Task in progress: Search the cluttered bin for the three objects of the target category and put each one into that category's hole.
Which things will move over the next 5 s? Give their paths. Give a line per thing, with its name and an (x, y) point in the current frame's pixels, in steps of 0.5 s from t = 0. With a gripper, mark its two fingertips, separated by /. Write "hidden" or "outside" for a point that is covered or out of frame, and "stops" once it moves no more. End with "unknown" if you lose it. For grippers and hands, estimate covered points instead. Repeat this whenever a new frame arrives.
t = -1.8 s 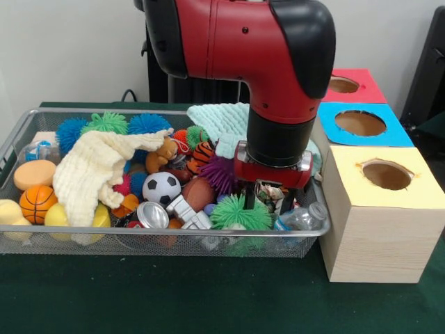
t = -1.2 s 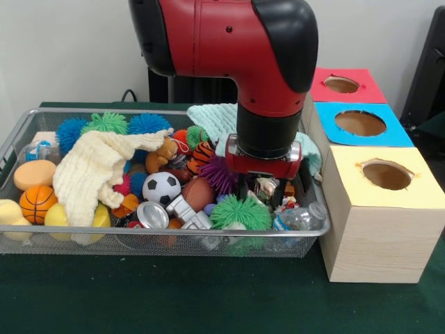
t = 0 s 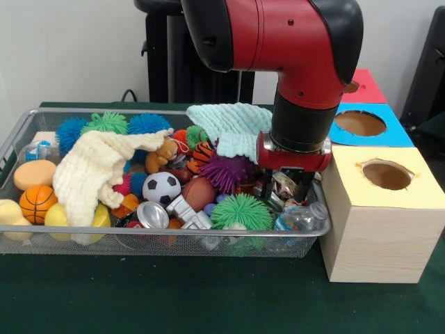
crushed gold and silver can: (278, 191) (278, 191) (279, 194) (277, 197) (277, 197) (273, 197) (271, 195) (268, 196) stops
gripper: (292, 201)/(267, 200) (292, 202)/(267, 201) (293, 213)/(268, 212) (289, 223)/(266, 221) (289, 223)/(266, 220) (279, 222)/(279, 222) (278, 206)/(278, 206) (262, 159)/(262, 159) (253, 141)/(253, 141) (262, 166)/(262, 166) (274, 179)/(274, 179)

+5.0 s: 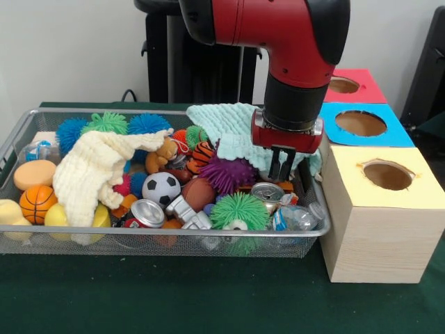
gripper: (274, 179)/(274, 179) (285, 182)/(263, 179) (286, 192)/(261, 188) (288, 203)/(263, 200) (290, 205)/(265, 201) (292, 204)/(267, 201) (291, 199)/(266, 195) (267, 177)/(239, 172) (283, 179)/(255, 174) (305, 191)/(278, 188) (307, 203)/(280, 200)

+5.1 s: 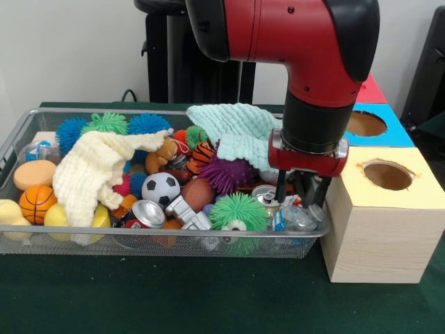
crumpled multicolored paper: (289, 208) (290, 210) (290, 214) (290, 218) (291, 221) (290, 220) (289, 220) (287, 217) stops
clear plastic bottle with blue label: (291, 221) (290, 222) (286, 224) (283, 228) (279, 229) (277, 228) (278, 223) (286, 222) stops
green spiky toy with eyes: (238, 221) (238, 219) (236, 216) (231, 216) (228, 214) (227, 214) (229, 219) (233, 221) stops
gripper: (307, 206)/(280, 202) (309, 214)/(281, 210) (303, 221)/(276, 217) (298, 231)/(272, 227) (296, 232)/(270, 227) (294, 230)/(268, 226) (282, 213)/(255, 208) (253, 184)/(226, 179) (237, 181)/(212, 176) (252, 188)/(227, 185) (269, 188)/(245, 185)

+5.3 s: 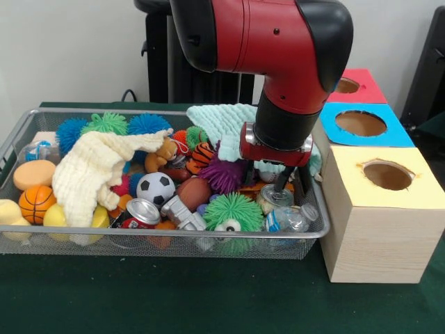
crumpled multicolored paper: (287, 217) (287, 217) (287, 217) (287, 218) (287, 220) (287, 222) (287, 222) (287, 221) (278, 214) (265, 194) (256, 174)
crushed gold and silver can: (275, 200) (272, 201) (270, 202) (269, 202) (270, 202) (271, 204) (272, 204) (278, 202) (281, 190) (281, 195) (277, 199)
gripper: (271, 188)/(247, 185) (275, 189)/(251, 186) (277, 192)/(253, 189) (283, 205)/(257, 202) (292, 220)/(267, 218) (291, 229)/(266, 227) (291, 229)/(266, 227) (278, 225)/(278, 225) (274, 213)/(274, 213) (263, 179)/(263, 179) (253, 159)/(253, 159)

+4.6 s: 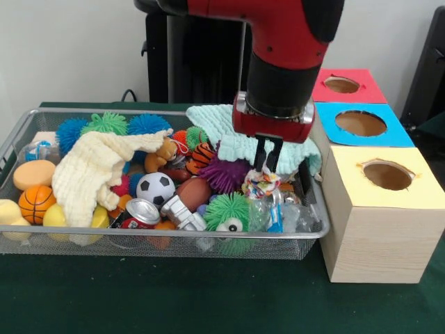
crumpled multicolored paper: (261, 186) (254, 169) (253, 152) (273, 145) (309, 142) (340, 142) (357, 148) (370, 151) (367, 151) (367, 160) (382, 174)
gripper: (259, 170)/(259, 170) (252, 152)/(252, 152) (254, 135)/(254, 135) (274, 128)/(274, 128) (311, 124)/(311, 124) (343, 127)/(343, 127) (367, 141)/(367, 141) (381, 146)/(381, 146) (377, 145)/(377, 145) (378, 154)/(378, 154) (397, 185)/(397, 185)

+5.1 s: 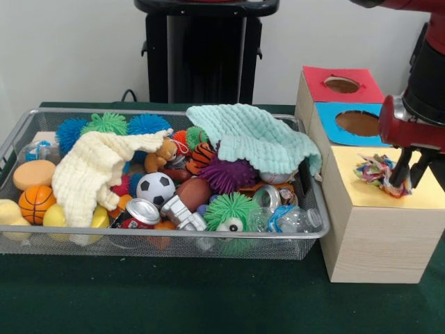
crumpled multicolored paper: (384, 175) (392, 181) (394, 174) (377, 142) (332, 120) (319, 142) (337, 145) (350, 145) (357, 147) (353, 152) (355, 153)
gripper: (397, 185)/(397, 185) (410, 196)/(410, 196) (412, 187)/(412, 187) (395, 135)/(395, 135) (344, 113)/(344, 113) (329, 134)/(329, 134) (347, 140)/(347, 140) (366, 137)/(366, 137) (368, 140)/(368, 140) (361, 149)/(361, 149) (369, 150)/(369, 150)

